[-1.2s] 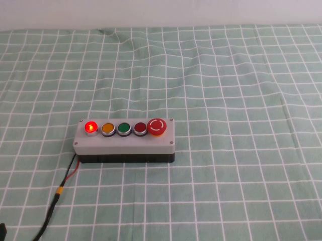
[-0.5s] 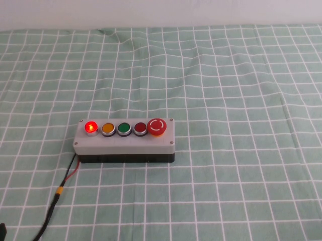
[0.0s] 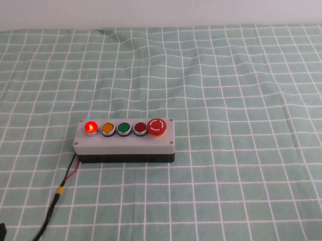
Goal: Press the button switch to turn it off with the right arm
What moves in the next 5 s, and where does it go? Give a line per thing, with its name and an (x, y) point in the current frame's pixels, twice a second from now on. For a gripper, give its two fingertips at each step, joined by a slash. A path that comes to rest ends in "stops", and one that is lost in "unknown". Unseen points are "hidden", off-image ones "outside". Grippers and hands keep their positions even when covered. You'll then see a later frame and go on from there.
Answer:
robot's right gripper: outside outside outside outside outside (218, 59)/(218, 59) (90, 86)/(90, 86) (88, 122)/(88, 122) (93, 36)/(93, 36) outside outside

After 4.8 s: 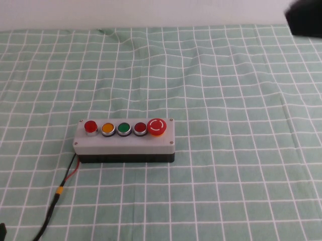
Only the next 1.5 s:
robot's right gripper: (293, 19)/(293, 19) outside outside outside

